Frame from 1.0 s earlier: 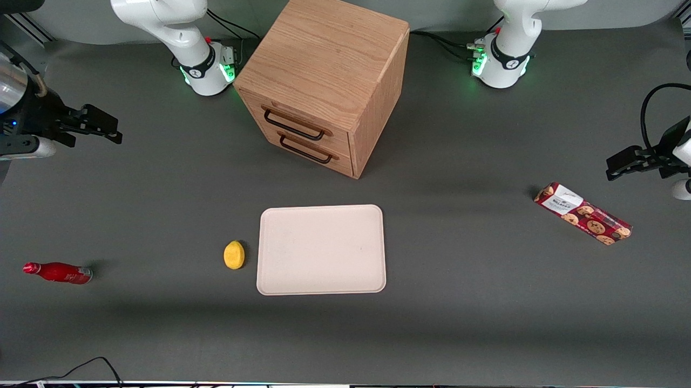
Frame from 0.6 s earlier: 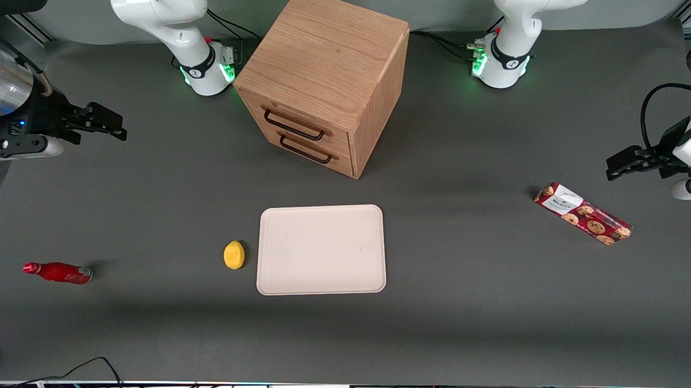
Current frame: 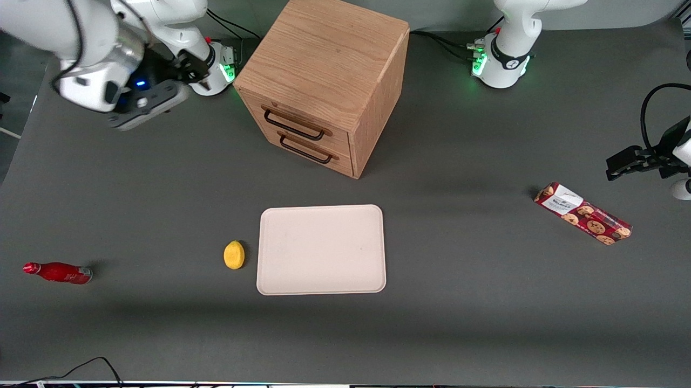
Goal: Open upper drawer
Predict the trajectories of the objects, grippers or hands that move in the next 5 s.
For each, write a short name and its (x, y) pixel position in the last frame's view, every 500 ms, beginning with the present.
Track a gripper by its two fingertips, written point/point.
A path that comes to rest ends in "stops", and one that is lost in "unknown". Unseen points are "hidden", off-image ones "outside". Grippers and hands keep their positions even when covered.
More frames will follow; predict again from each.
upper wooden drawer with black handle: (320, 85) (320, 85) (320, 85) (320, 85) (320, 85) (320, 85) (320, 85) (320, 85) (317, 89) (310, 101) (304, 112)
gripper: (169, 108)/(206, 88) (235, 131)/(262, 101) (268, 148)/(292, 120) (269, 148)/(291, 122) (272, 153)/(289, 125) (275, 152)/(291, 124) (277, 150)/(293, 122) (277, 154)/(294, 127) (276, 156)/(293, 129) (264, 170)/(282, 144) (252, 186)/(271, 160)

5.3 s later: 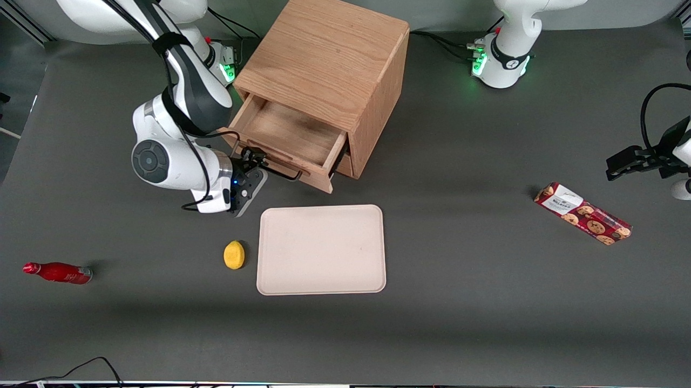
upper wooden drawer with black handle: (299, 120) (296, 126) (292, 132) (291, 134) (290, 136) (286, 142) (281, 151) (275, 161) stops
gripper: (246, 190)/(265, 164) (234, 199)/(252, 173) (233, 205)/(251, 178) (238, 210)/(256, 182) (248, 215)/(267, 188) (243, 224)/(263, 197) (236, 234)/(256, 207) (222, 246)/(242, 219) (219, 248)/(240, 220) (208, 232)/(230, 203) (164, 181)/(198, 156)

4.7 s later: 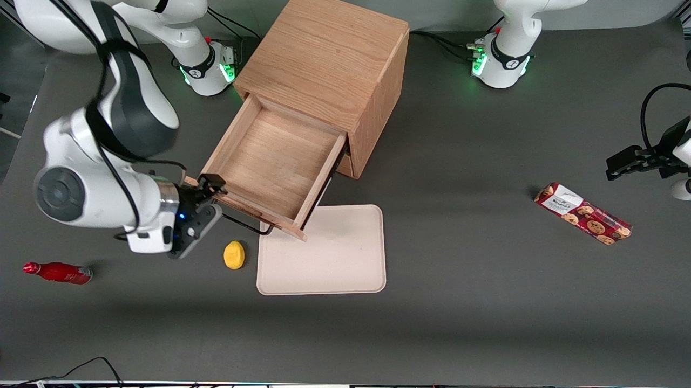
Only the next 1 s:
gripper: (199, 220)/(224, 192) (134, 143)/(174, 124) (96, 81)/(138, 72)

